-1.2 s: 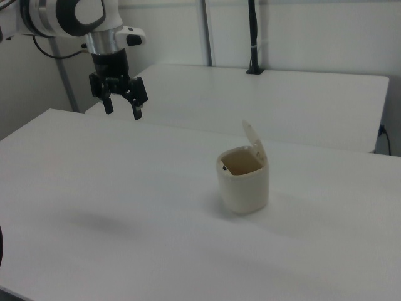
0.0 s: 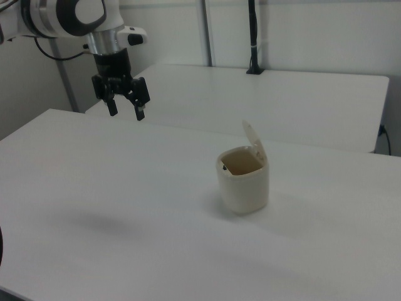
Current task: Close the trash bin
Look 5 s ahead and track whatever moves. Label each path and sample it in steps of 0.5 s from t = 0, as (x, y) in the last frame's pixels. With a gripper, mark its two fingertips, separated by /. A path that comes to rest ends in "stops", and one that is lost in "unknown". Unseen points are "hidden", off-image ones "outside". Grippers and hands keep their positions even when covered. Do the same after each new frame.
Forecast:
cream trash bin lid: (254, 142) (254, 142) (254, 142) (254, 142) (254, 142) (254, 142) (254, 142) (251, 148) (243, 159) stops
gripper: (142, 119)/(117, 115) (134, 122)/(126, 120) (132, 122)/(132, 122) (169, 121)/(169, 121) (222, 116)/(222, 116) (255, 111)/(254, 111) (265, 122)/(264, 122) (247, 137)/(247, 137) (227, 164)/(227, 164) (227, 164)/(227, 163) (212, 139)/(212, 138)

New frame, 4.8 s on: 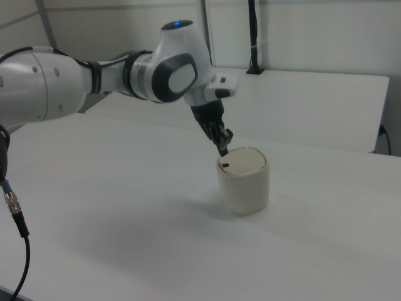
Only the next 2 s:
gripper: (226, 155)/(226, 155) (178, 125)/(178, 125) (127, 114)/(126, 114) (134, 117)/(117, 114) (135, 114)/(111, 111)

